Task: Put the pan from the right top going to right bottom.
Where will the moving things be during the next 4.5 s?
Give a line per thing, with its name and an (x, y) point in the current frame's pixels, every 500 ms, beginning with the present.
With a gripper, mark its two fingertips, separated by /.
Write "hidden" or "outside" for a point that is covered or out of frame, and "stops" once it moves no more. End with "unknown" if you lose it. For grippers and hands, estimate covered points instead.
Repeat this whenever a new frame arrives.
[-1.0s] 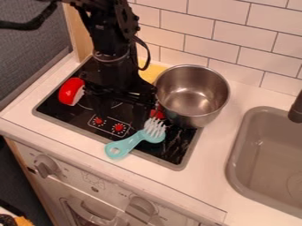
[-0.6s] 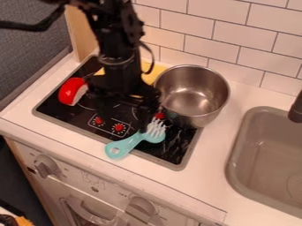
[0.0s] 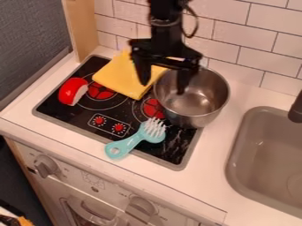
stainless steel pan: (192, 96) (192, 96) (194, 93) (193, 88) (177, 71) (113, 90) (104, 104) (96, 116) (94, 117) (93, 117)
black robot gripper: (144, 85)/(180, 93) (143, 79)/(174, 85) (150, 89)/(170, 91) (152, 93)/(162, 92) (132, 75)/(140, 75) (72, 95)/(81, 96) (62, 110)/(72, 111) (55, 124)/(64, 125) (49, 117)/(75, 117) (53, 101)/(87, 103)

